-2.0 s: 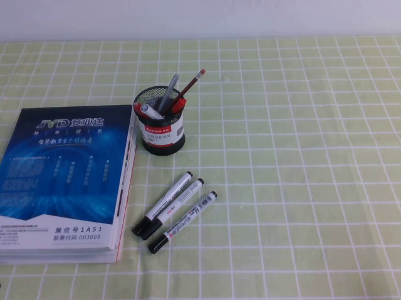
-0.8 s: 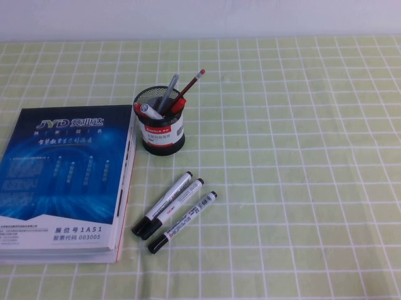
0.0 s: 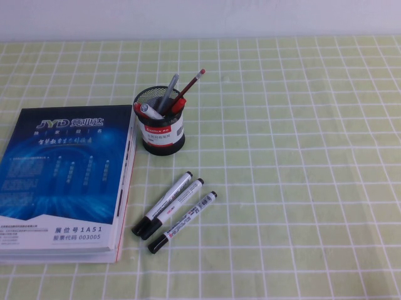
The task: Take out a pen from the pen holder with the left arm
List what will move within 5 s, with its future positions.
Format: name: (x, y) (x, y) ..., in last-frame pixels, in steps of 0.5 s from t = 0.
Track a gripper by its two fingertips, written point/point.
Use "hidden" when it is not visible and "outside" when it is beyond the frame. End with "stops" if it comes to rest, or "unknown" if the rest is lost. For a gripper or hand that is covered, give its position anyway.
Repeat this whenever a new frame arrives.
red pencil with eraser: (177, 101) (177, 101) (177, 101) (177, 101) (177, 101) (177, 101) (177, 101) hidden hidden hidden (167, 66)
gray pen: (164, 104) (164, 104) (164, 104) (164, 104) hidden hidden hidden hidden hidden hidden (154, 111)
robot's left gripper: outside outside (74, 134)/(74, 134) (137, 123)/(137, 123) (174, 83)/(193, 100) (192, 76)/(209, 93) (195, 62)/(211, 79) (198, 72)/(209, 83) (203, 73)/(207, 78) (204, 69)/(205, 69) (192, 30)/(193, 30)

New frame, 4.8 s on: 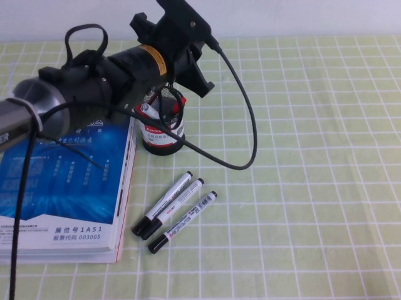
red pencil with eraser: (170, 79) (162, 40) (173, 124) (186, 195) (202, 212) (205, 211) (208, 215) stops
gray pen: (157, 108) (150, 116) hidden hidden hidden (150, 116) stops
robot's left gripper: (198, 44)/(198, 44) outside (216, 69)/(216, 70) (224, 153)/(224, 153) (243, 176)/(243, 176) (241, 181)/(242, 181) (241, 179)/(246, 183) (235, 151)/(242, 157) (176, 103)/(176, 103) (101, 157)/(101, 157) (90, 158)/(90, 158)

